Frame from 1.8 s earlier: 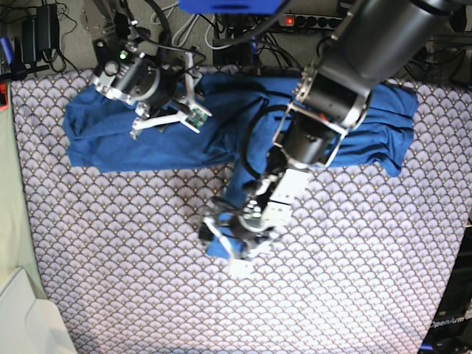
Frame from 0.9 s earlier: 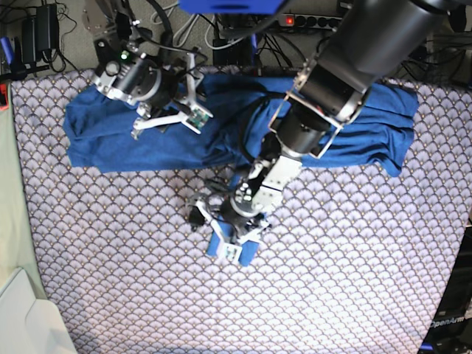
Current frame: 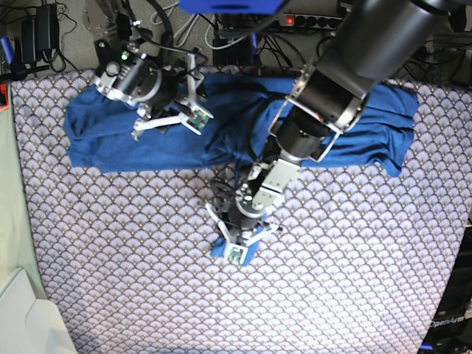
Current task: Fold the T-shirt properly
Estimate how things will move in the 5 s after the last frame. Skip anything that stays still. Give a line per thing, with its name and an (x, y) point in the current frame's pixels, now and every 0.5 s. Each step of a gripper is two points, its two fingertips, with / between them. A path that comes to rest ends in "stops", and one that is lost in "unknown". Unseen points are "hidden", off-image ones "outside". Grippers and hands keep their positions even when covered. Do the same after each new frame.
blue T-shirt: (240, 135) (239, 133) (237, 129) (235, 125) (236, 125) (236, 125) (236, 125) (236, 125) (236, 125) (236, 125) (229, 126)
robot's left gripper: (227, 231)/(226, 231) (247, 239)/(246, 239) (353, 213)/(352, 213) (394, 154)/(393, 155) (413, 145)/(412, 146) (409, 136)/(408, 136) (419, 135)/(396, 140) (418, 131)/(395, 134) (412, 128)/(391, 132) (391, 136)/(387, 137) (393, 162)/(389, 162)
robot's right gripper: (202, 98)/(188, 116) (203, 99)/(189, 118) (205, 104)/(191, 122) (212, 104)/(198, 123) (213, 103)/(198, 122) (212, 102)/(198, 121) (212, 102)/(198, 121) (212, 102)/(197, 121) (212, 102)/(197, 121) (210, 104)/(196, 122) (188, 122)/(172, 139)

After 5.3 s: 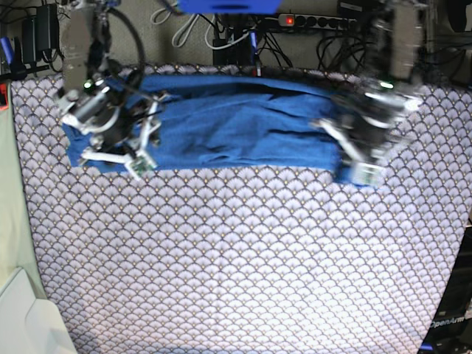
blue T-shirt: (223, 126) (200, 124) (195, 123) (194, 122) (193, 122) (192, 122) stops
robot's left gripper: (346, 164)/(341, 162) (242, 149)/(238, 146) (240, 127)/(236, 125) (249, 127)/(244, 126) (255, 142)/(250, 143) (228, 133)/(223, 134) (220, 141)/(215, 142) (217, 131)/(193, 131) (206, 144)/(180, 143) (254, 137)/(254, 137) (214, 96)/(213, 96)
robot's right gripper: (157, 142)/(139, 156) (123, 150)/(104, 161) (120, 151)/(101, 162) (121, 150)/(102, 162) (122, 149)/(103, 161) (130, 147)/(112, 159) stops

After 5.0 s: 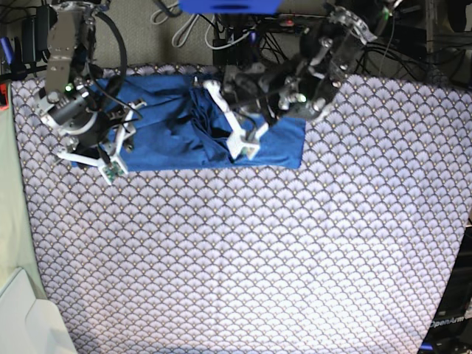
robot's left gripper: (214, 96)/(213, 96) (234, 129)/(234, 129) (201, 136)/(200, 136) (205, 144)/(205, 144) (262, 128)/(262, 128) (275, 131)/(275, 131) (279, 133)/(279, 133) (276, 142)/(275, 142) (284, 155)/(284, 155) (336, 169)/(336, 169) (388, 155)/(388, 155)
robot's right gripper: (131, 148)/(112, 160) (131, 147)/(112, 159) (130, 147)/(111, 159) (131, 146)/(112, 159) (130, 147)/(112, 159) (118, 149)/(99, 160) (92, 145)/(68, 152) (85, 136)/(61, 140) (90, 130)/(67, 133) (93, 132)/(70, 134) (86, 129)/(84, 129)

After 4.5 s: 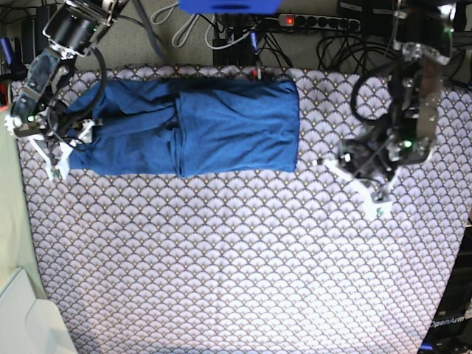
blue T-shirt: (185, 127) (186, 127) (195, 127) (217, 127) (234, 128) (241, 128) (244, 128) stops
robot's left gripper: (336, 169)/(336, 169) (388, 155)/(388, 155) (422, 149)/(421, 149) (469, 164)/(469, 165) outside outside outside outside outside stops
robot's right gripper: (93, 132)/(70, 134) (86, 129)/(84, 129) (97, 147)/(94, 148) (159, 146)/(157, 147) (262, 148)/(260, 150) (281, 136)/(279, 137) (282, 143)/(280, 145) (313, 134)/(296, 153) (250, 145)/(245, 148) (243, 128)/(242, 129) (301, 64)/(301, 65)

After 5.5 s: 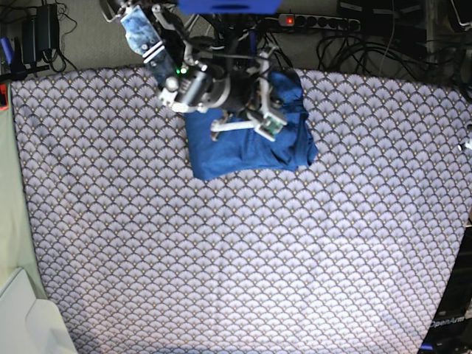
blue T-shirt: (246, 124) (249, 122) (249, 121) (249, 123) (248, 126) (247, 129) (245, 130) (245, 130) (244, 130) (243, 128) (233, 135)
robot's left gripper: outside (469, 136)/(469, 136) (446, 131)/(446, 131) (447, 101)/(447, 101) (440, 102)/(440, 103) (420, 114)/(405, 116) (341, 157)/(306, 162) (299, 159)/(265, 162) (290, 152)/(256, 155) (277, 141)/(270, 141) (270, 162)/(266, 161)
robot's right gripper: (278, 102)/(277, 103) (288, 88)/(287, 90) (295, 118)/(295, 120) (308, 141)/(307, 143) (292, 160)/(291, 161) (293, 181)/(292, 183) (186, 193)/(185, 194) (163, 176)/(162, 177) (163, 178)/(162, 179) (163, 178)/(162, 179) (100, 204)/(99, 204)

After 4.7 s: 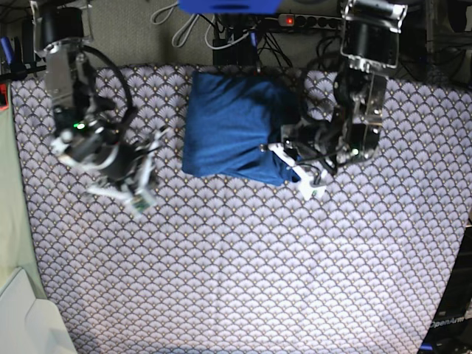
blue T-shirt: (243, 128) (227, 140) (206, 153) stops
robot's left gripper: (276, 144)/(272, 144) (254, 170)/(250, 167) (200, 187)/(197, 182) (200, 187)/(197, 182) (194, 216)/(183, 188) (244, 244)/(226, 218) (398, 206)/(398, 205) (433, 124)/(433, 124) (446, 111)/(446, 111) (445, 96)/(445, 95) (464, 80)/(464, 80)
robot's right gripper: (156, 182)/(155, 183) (70, 204)/(69, 205) (42, 196)/(40, 197) (43, 196)/(41, 196) (43, 191)/(42, 191) (44, 190)/(43, 191) (104, 162)/(102, 163) (180, 126)/(179, 127) (172, 128)/(170, 128) (218, 178)/(217, 179) (228, 180)/(227, 181)

